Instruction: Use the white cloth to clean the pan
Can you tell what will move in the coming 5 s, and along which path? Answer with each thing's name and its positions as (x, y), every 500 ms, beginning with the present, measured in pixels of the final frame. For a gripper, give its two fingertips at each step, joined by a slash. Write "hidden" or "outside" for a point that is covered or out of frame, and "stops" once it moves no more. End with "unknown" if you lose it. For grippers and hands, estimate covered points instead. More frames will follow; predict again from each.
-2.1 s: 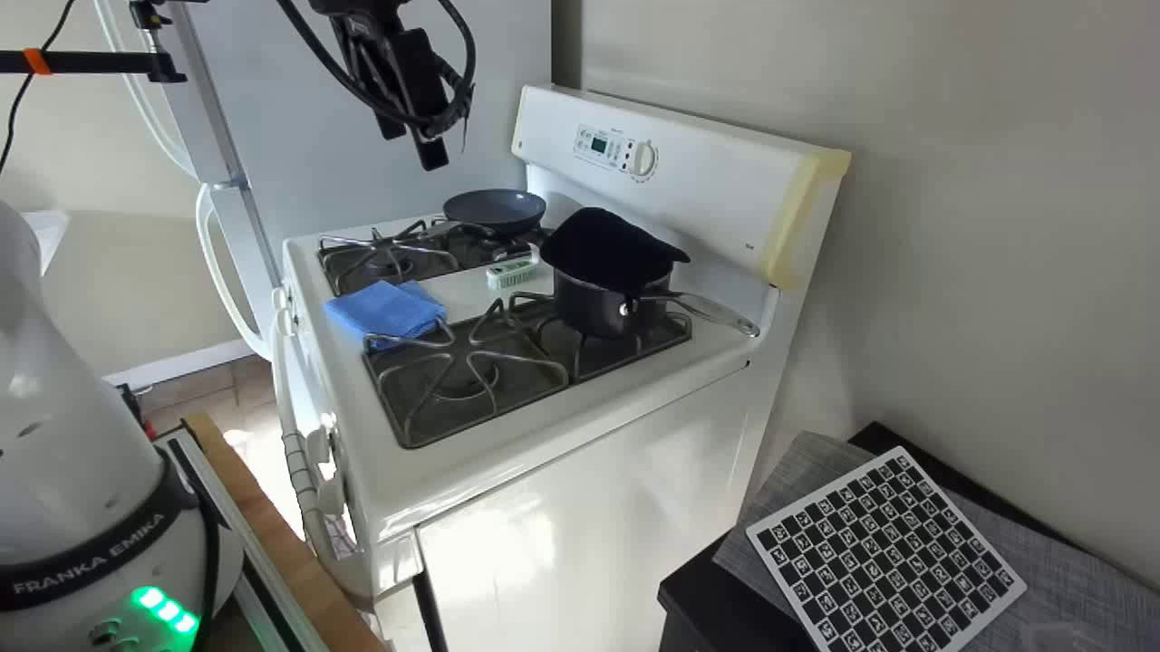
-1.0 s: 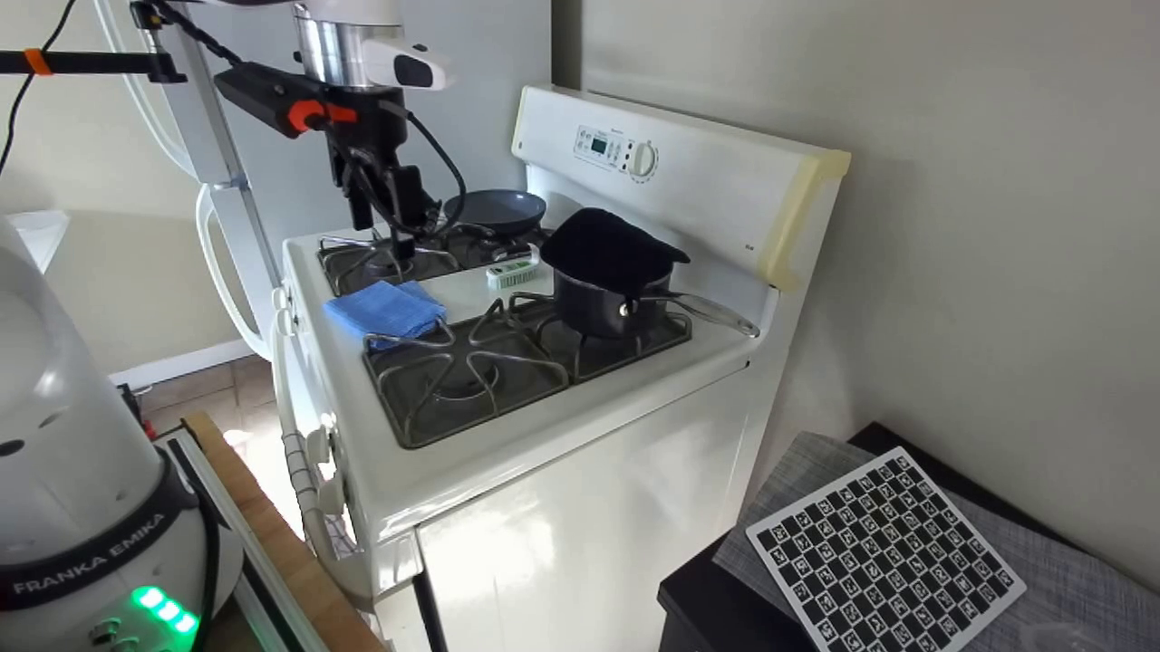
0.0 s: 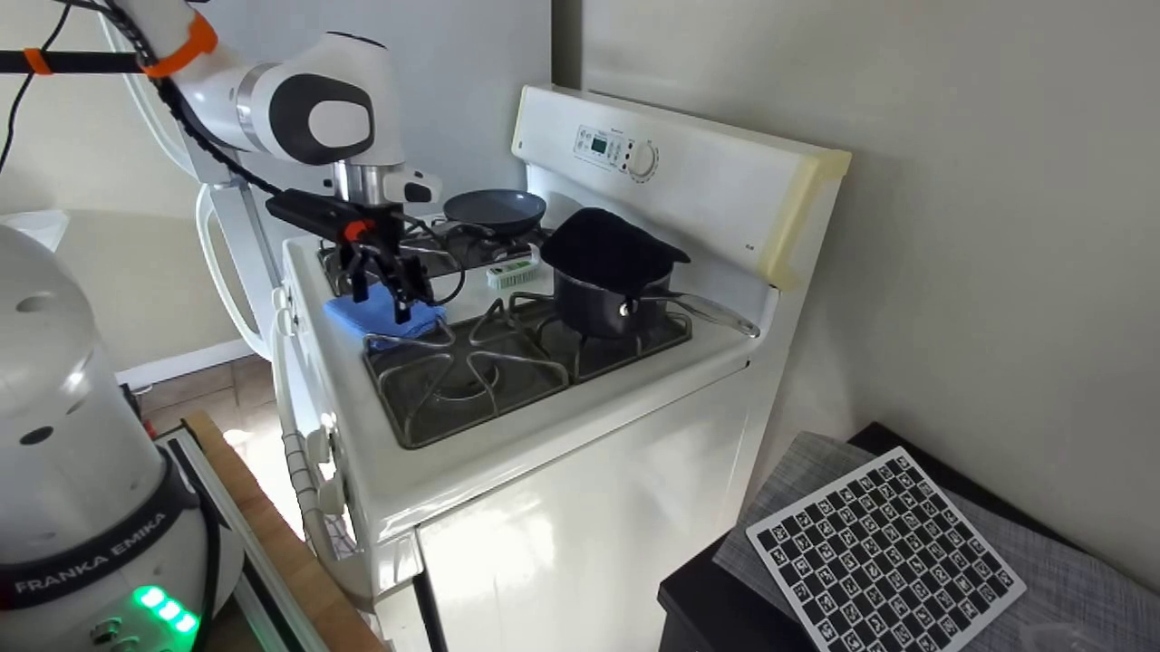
blue cloth: (384, 312) (384, 312) (384, 312) (385, 311) (383, 308) (370, 305) (364, 261) (368, 197) (375, 182) (410, 165) (452, 153)
gripper: (403, 321)/(363, 303) (415, 312)/(374, 295) (413, 316)/(372, 300) (412, 320)/(379, 308) (400, 317)/(393, 315) (373, 315)/(373, 315) (366, 271)/(366, 271) (372, 191)/(372, 191) (374, 183)/(374, 183) (413, 164)/(413, 164) (458, 148)/(458, 148)

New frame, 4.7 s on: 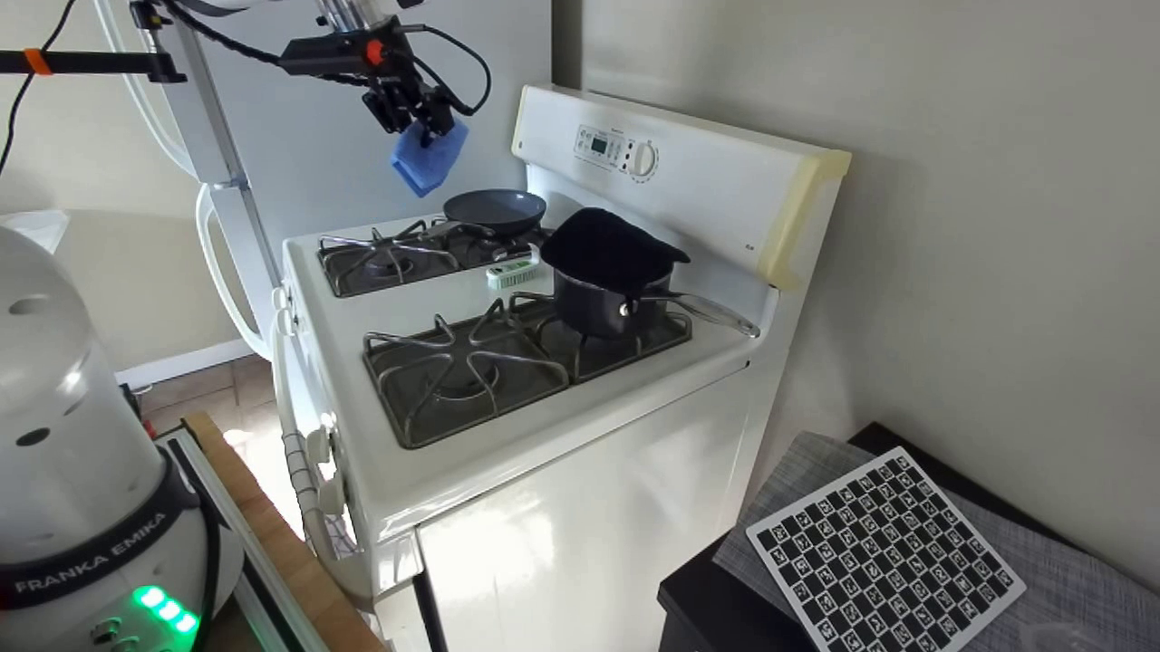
blue cloth: (428, 156) (464, 152) (474, 161) (482, 170) (491, 179) (499, 192) (504, 206) stops
gripper: (431, 154)/(431, 154) (465, 151)/(465, 151) (475, 158)/(475, 158) (482, 170)/(482, 170) (491, 175)/(491, 175) (500, 177)/(483, 177) (506, 172)/(470, 171) (496, 173)/(471, 173) (492, 190)/(491, 190) (500, 202)/(500, 202) (511, 210)/(511, 210)

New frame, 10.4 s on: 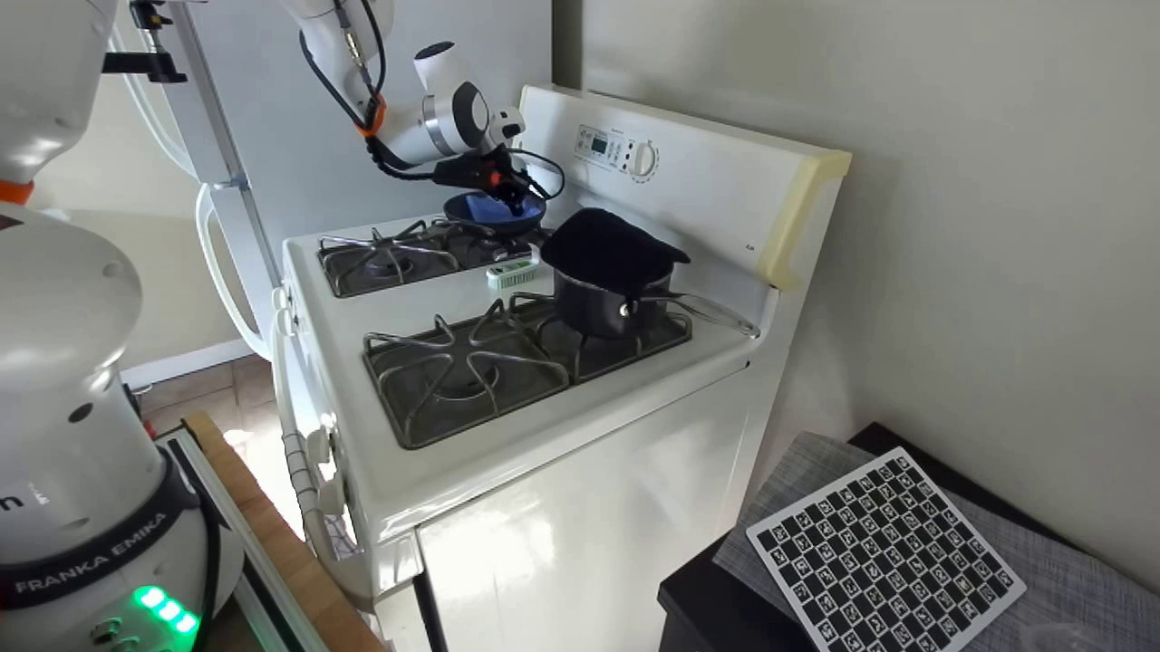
blue cloth: (504, 206) (503, 208) (497, 207) (494, 208) (495, 208) (502, 208) (501, 199) (484, 182) (434, 168) (390, 181) (372, 213)
gripper: (518, 213)/(518, 213) (525, 214)/(522, 214) (524, 206)/(499, 206) (514, 216)/(480, 214) (512, 221)/(489, 219) (505, 219)/(504, 219) (503, 210)/(503, 210) (484, 172)/(484, 172) (432, 151)/(432, 151) (386, 162)/(386, 162) (371, 200)/(371, 200)

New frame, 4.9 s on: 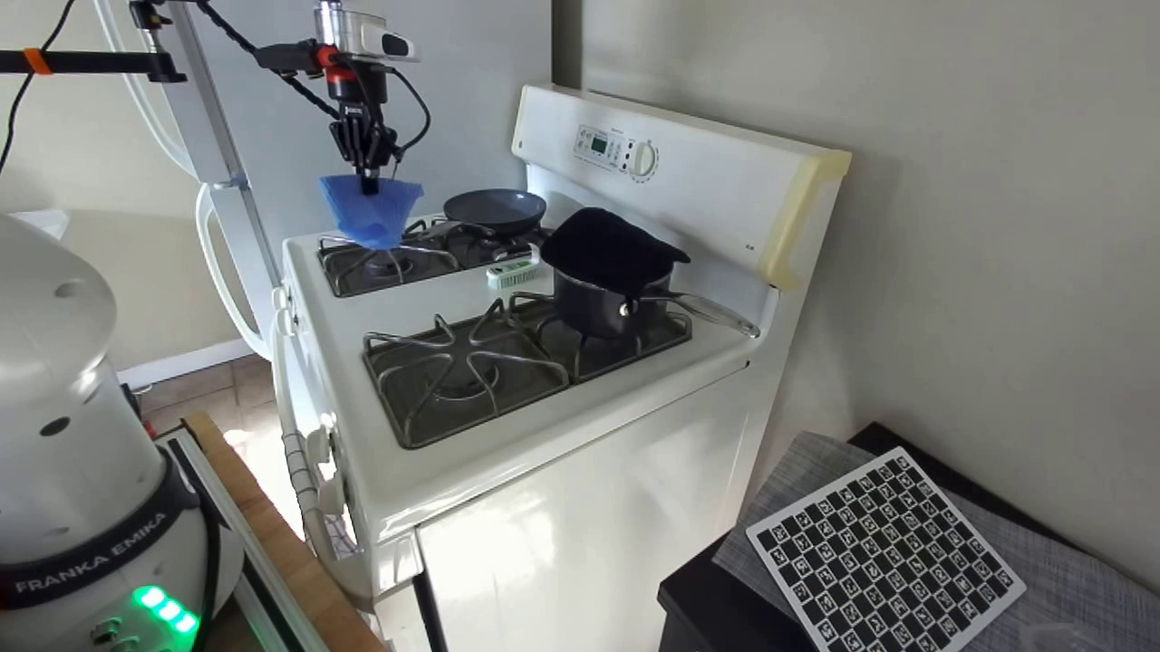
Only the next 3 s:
blue cloth: (372, 208) (375, 243) (378, 278) (382, 298) (384, 313) stops
gripper: (371, 195)/(371, 195) (375, 243)/(375, 243) (379, 265)/(379, 265) (383, 275)/(373, 272) (396, 272)/(361, 262) (404, 228)/(365, 218) (408, 171)/(369, 163)

